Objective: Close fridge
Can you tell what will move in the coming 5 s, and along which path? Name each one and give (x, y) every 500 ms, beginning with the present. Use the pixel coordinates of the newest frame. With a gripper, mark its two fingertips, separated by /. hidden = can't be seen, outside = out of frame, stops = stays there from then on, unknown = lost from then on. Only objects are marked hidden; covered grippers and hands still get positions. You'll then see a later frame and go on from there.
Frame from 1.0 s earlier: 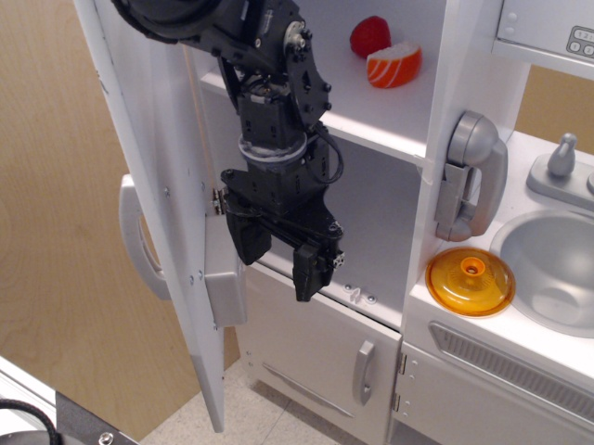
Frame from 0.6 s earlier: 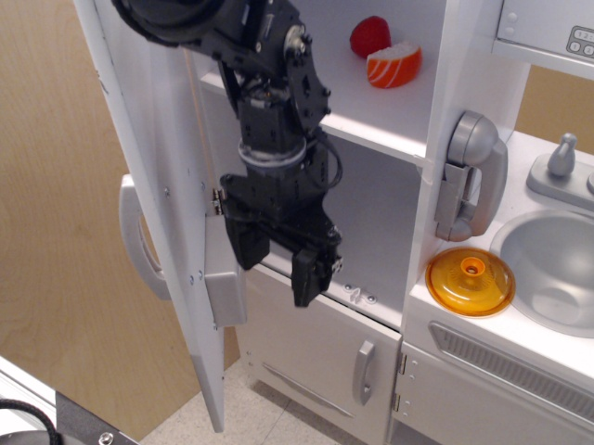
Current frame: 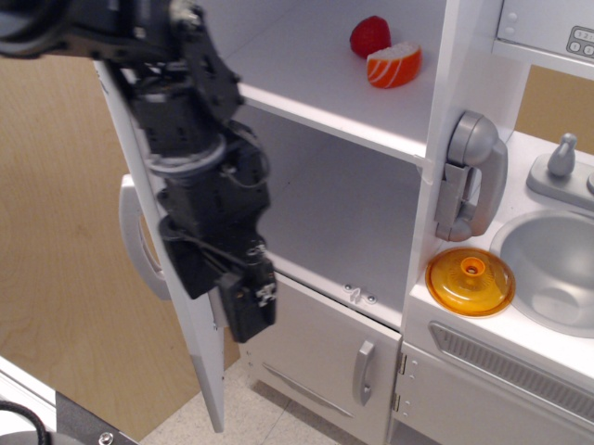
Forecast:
white fridge door: (168, 174) (168, 174) (168, 174) (168, 174) (187, 175) (237, 172) (280, 168) (291, 163) (303, 157) (308, 151) (312, 148)
black gripper: (194, 298)/(241, 341) (120, 315)/(151, 360) (53, 290)/(73, 334) (51, 218)/(82, 259) (94, 193)/(135, 229) (157, 163)/(209, 192) (217, 133)/(278, 154) (237, 113)/(299, 132) (254, 97)/(318, 112) (267, 93)/(332, 106) (281, 98)/(346, 110)

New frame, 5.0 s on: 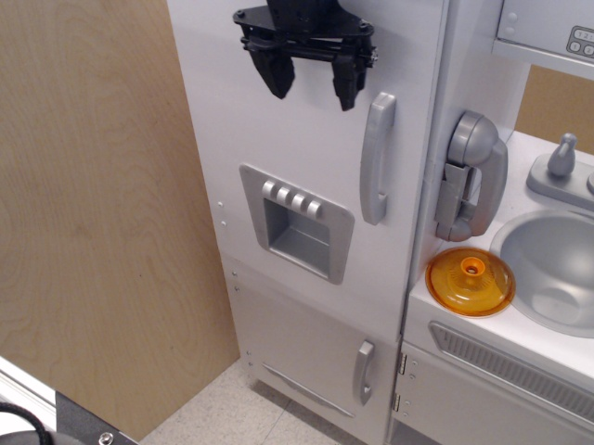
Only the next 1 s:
black gripper: (281, 98)/(346, 110) (272, 94)/(338, 103) (264, 90)/(329, 96)

